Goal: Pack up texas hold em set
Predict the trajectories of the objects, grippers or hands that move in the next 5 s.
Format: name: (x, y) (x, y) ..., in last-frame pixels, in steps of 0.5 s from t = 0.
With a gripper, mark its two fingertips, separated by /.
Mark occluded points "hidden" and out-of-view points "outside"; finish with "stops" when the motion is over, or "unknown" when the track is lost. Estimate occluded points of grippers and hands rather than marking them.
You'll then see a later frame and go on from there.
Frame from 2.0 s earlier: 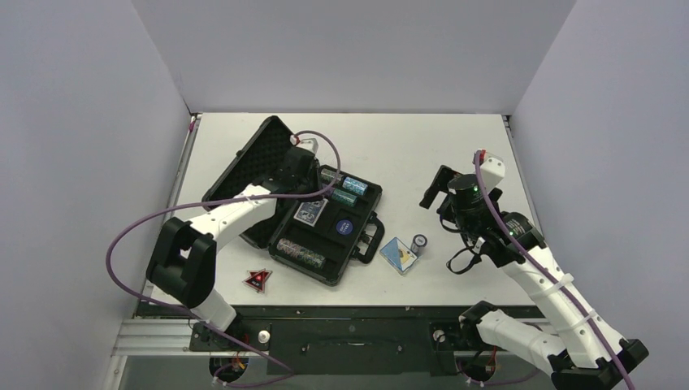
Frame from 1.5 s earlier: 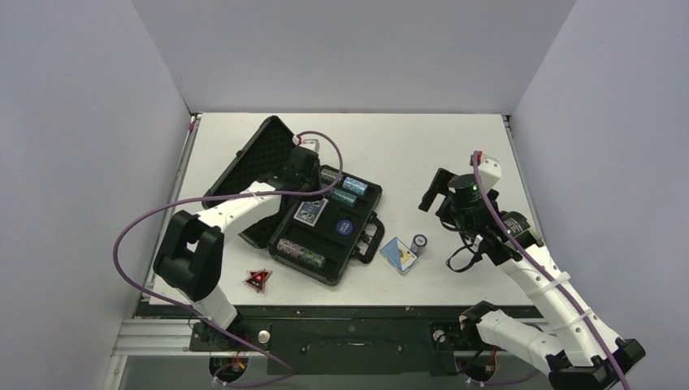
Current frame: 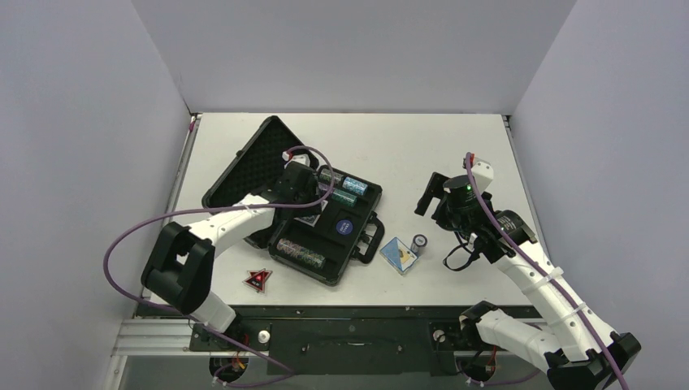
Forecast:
robot's left gripper: (304, 210)/(318, 208) (281, 215)/(302, 210) (258, 243)/(280, 236) (240, 274)/(263, 262) (238, 291)/(265, 270) (240, 301)/(261, 277) (245, 297)/(263, 272) (245, 294)/(263, 269) (246, 291)/(263, 267) (247, 289)/(263, 266) (249, 285)/(262, 267)
robot's right gripper: (419, 203)/(449, 215) (418, 203)/(447, 215) (414, 206)/(443, 217) (411, 220)/(441, 227) (409, 223)/(440, 230) stops

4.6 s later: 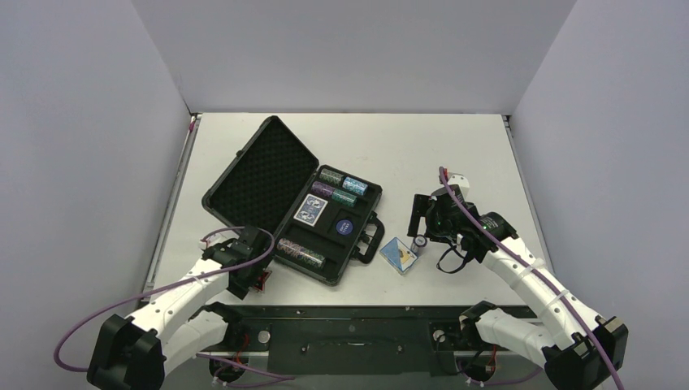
red and black triangular button: (257, 281) (260, 280) (264, 280) (266, 279) (267, 281) (268, 285) stops
robot's left gripper: (247, 288)/(263, 267) (249, 284)/(262, 267) (254, 279)/(260, 271) (254, 277)/(258, 272) (254, 277)/(257, 274) (255, 278)/(258, 276) (250, 284)/(269, 267) (251, 283)/(273, 269) (259, 297)/(283, 285) (264, 292)/(286, 285) (260, 290)/(283, 284)

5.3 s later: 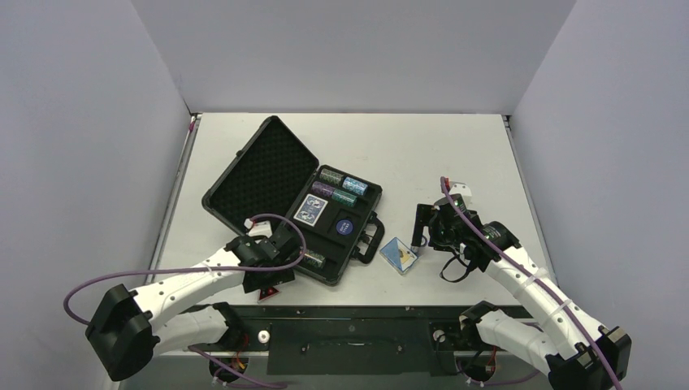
robot's left gripper: (258, 286)/(283, 280) (252, 293)/(278, 286) (254, 295)/(279, 287) (259, 298)/(282, 288) (263, 299)/(284, 289) (266, 300)/(288, 291) (265, 296)/(288, 288) (265, 293)/(287, 287) (266, 292)/(284, 287) (267, 291)/(285, 286) (267, 280)/(285, 273)

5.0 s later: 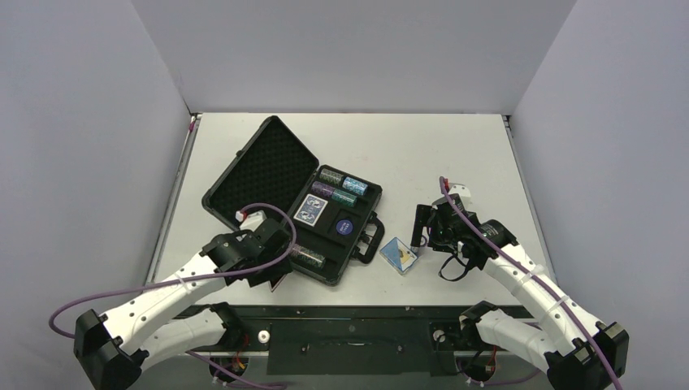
red and black triangular button: (276, 279) (287, 248) (300, 227) (309, 214) stops
robot's left gripper: (269, 277)/(286, 270) (281, 244)/(299, 238) (294, 224)/(309, 216) (306, 211)/(320, 202) (304, 215)/(318, 205) (306, 214)/(320, 205) (306, 214)/(320, 205) (306, 214)/(321, 206) (305, 214)/(326, 203) (300, 202)/(326, 188) (270, 212)/(299, 202)

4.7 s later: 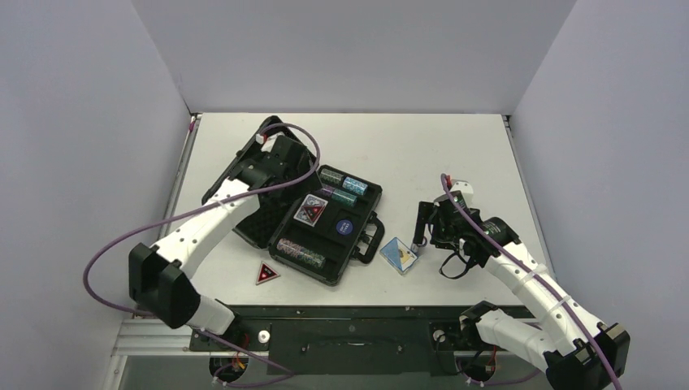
robot's left gripper: (288, 200)/(315, 188) (252, 218)/(284, 208) (241, 228)/(273, 222) (239, 236)/(271, 230) (239, 239)/(271, 233) stops
robot's right gripper: (416, 235)/(448, 241) (387, 247)/(417, 237) (379, 254)/(404, 239) (377, 260)/(402, 247) (387, 257)/(414, 247) (385, 262)/(411, 252) (385, 264)/(409, 254) (387, 263)/(405, 255) stops

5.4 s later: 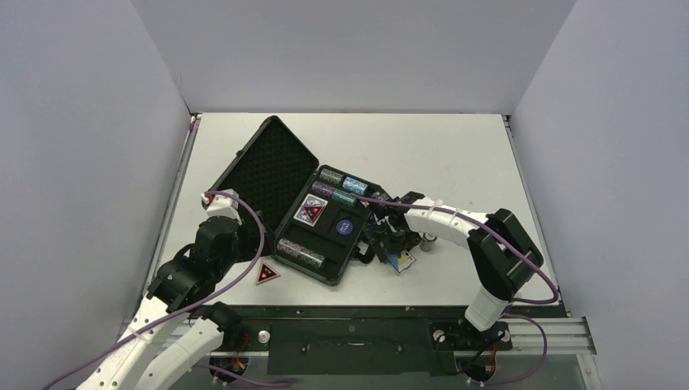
blue and yellow card box: (398, 256) (398, 256) (394, 247) (388, 237) (373, 226) (361, 220) (351, 222) (344, 223) stops
robot's right gripper: (384, 262)/(404, 252) (386, 262)/(403, 254) (388, 263)/(405, 255) (376, 236)/(396, 233) (361, 218)/(382, 222) (351, 210)/(369, 219) (345, 210)/(362, 221) (338, 212)/(354, 223) (336, 211)/(353, 221) (337, 214)/(353, 224) (336, 217)/(352, 227)

